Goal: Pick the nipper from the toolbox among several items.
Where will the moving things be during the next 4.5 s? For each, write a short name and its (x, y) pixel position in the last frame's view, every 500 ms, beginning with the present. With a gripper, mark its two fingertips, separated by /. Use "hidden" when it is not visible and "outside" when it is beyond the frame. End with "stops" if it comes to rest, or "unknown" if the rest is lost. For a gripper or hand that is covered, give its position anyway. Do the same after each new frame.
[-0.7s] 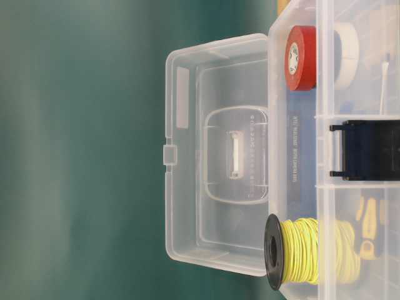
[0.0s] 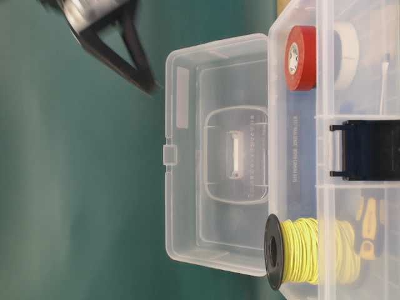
blue-handled nipper: (351, 144) (351, 144) (351, 144) (350, 144) (290, 144) (208, 145) (208, 147) hidden hidden hidden
black robot gripper: (153, 96)/(159, 88) (225, 116)/(230, 103) (296, 136)/(301, 118) (350, 149)/(354, 131) (286, 139)/(288, 130) (204, 135)/(207, 123) (203, 133)/(206, 118) outside outside (182, 92)/(199, 66)

